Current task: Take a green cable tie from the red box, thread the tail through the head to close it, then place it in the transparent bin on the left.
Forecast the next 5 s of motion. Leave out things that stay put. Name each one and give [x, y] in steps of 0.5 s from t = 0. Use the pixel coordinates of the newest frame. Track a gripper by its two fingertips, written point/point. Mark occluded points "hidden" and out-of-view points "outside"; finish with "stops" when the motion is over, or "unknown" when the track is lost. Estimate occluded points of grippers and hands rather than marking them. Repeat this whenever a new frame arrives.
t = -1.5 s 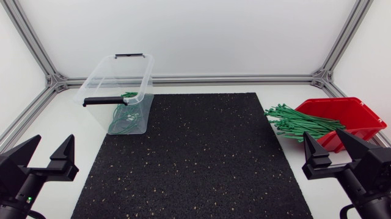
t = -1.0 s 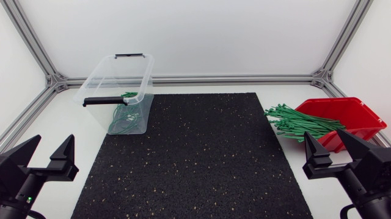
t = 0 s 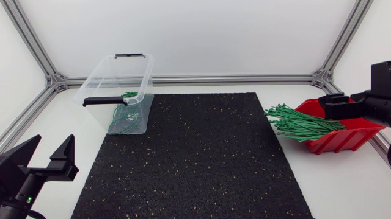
green cable tie: [313, 133] [313, 133] [313, 133] [313, 133] [313, 133] [313, 133] [313, 133] [313, 133] [314, 128] [324, 106] [345, 73]
robot's right gripper: [316, 99]/[352, 97] [313, 108]/[340, 97] [307, 120]/[321, 101] [297, 142]/[300, 124] [289, 143]/[289, 132] [286, 143]/[286, 136] [286, 143]/[286, 139] [288, 140]/[288, 138] [290, 133]/[290, 133] [304, 93]/[304, 93] [340, 48]/[340, 48]

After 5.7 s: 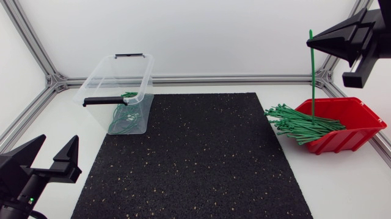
green cable tie: [313, 77] [250, 90] [187, 110] [185, 137] [189, 158] [186, 170] stops
robot's right gripper: [306, 43]/[306, 43] [242, 52]/[242, 52] [182, 61]/[182, 61] [173, 90]/[173, 90] [199, 114]/[202, 114] [213, 108]/[224, 104] [194, 144]/[204, 121] [190, 189]/[185, 158] [184, 204]/[175, 178] [178, 201]/[172, 185] [176, 198]/[173, 190]

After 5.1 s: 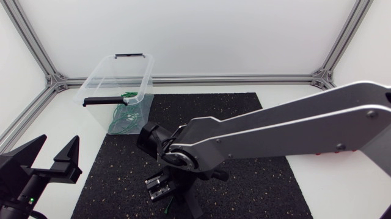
green cable tie: [186, 170] [197, 165] [207, 163] [210, 164] [210, 165] [210, 165] [210, 165] [210, 165] [214, 176] [216, 178] [213, 167]
robot's right gripper: [176, 198]/[173, 190] [177, 189]/[176, 186] [179, 169]/[179, 167] [174, 186]/[176, 171] [177, 176]/[178, 160] [180, 178]/[180, 165] [180, 176]/[180, 167] [181, 177]/[181, 172] [183, 187]/[182, 183] [184, 188]/[183, 186] [181, 175]/[181, 174]

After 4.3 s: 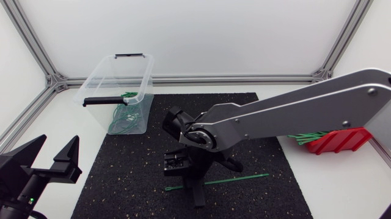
green cable tie: [217, 182] [214, 171] [212, 160] [212, 146] [197, 122] [190, 112] [184, 113] [178, 112] [175, 110] stops
robot's left gripper: [47, 136]/[82, 137] [47, 136]/[82, 137] [50, 137]/[82, 136] [64, 123]/[86, 116] [97, 103]/[111, 85] [129, 84]/[140, 61] [139, 77]/[150, 53] [144, 75]/[154, 50] [147, 75]/[156, 53] [145, 73]/[151, 56] [145, 72]/[150, 59]
robot's right gripper: [184, 189]/[183, 187] [182, 182]/[182, 181] [181, 156]/[181, 156] [181, 136]/[181, 135] [170, 104]/[170, 103] [161, 87]/[161, 86] [154, 80]/[154, 80] [152, 74]/[152, 74] [151, 74]/[152, 74] [151, 73]/[151, 73] [150, 77]/[150, 77]

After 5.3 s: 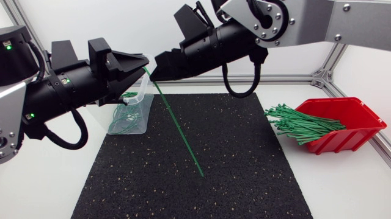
green cable tie: [173, 116] [172, 118] [172, 118] [172, 118] [172, 118] [159, 127] [142, 131] [146, 129] [155, 126] [167, 125] [173, 128]
robot's left gripper: [146, 71]/[149, 61] [145, 73]/[148, 65] [146, 71]/[147, 67] [146, 71]/[146, 70] [145, 70]/[145, 70] [136, 78]/[136, 78] [125, 80]/[125, 80] [127, 77]/[127, 77] [143, 77]/[143, 77] [171, 69]/[171, 69] [181, 76]/[181, 76]
robot's right gripper: [148, 79]/[148, 79] [146, 82]/[147, 82] [147, 82]/[148, 82] [147, 82]/[148, 82] [146, 82]/[147, 82] [152, 88]/[164, 82] [189, 117]/[201, 102] [205, 125]/[221, 105] [205, 124]/[215, 104] [208, 130]/[213, 110] [200, 123]/[203, 98]

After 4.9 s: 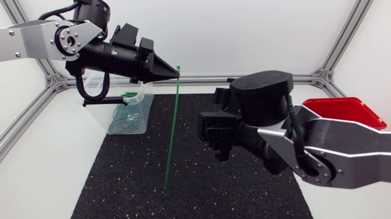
green cable tie: [173, 128] [175, 126] [176, 123] [176, 121] [173, 120] [169, 119] [168, 120] [167, 121] stops
robot's left gripper: [180, 77]/[180, 77] [183, 77]/[183, 77] [185, 77]/[185, 77] [186, 73]/[186, 73] [182, 73]/[182, 73] [179, 70]/[179, 70] [178, 71]/[178, 71] [178, 73]/[178, 73] [178, 74]/[178, 74] stops
robot's right gripper: [203, 123]/[206, 99] [195, 121]/[196, 92] [189, 121]/[190, 90] [185, 126]/[181, 98] [187, 131]/[176, 111] [175, 138]/[160, 123] [170, 153]/[159, 146] [162, 158]/[157, 156] [160, 157]/[155, 154] [158, 157]/[152, 154] [154, 155]/[153, 154]

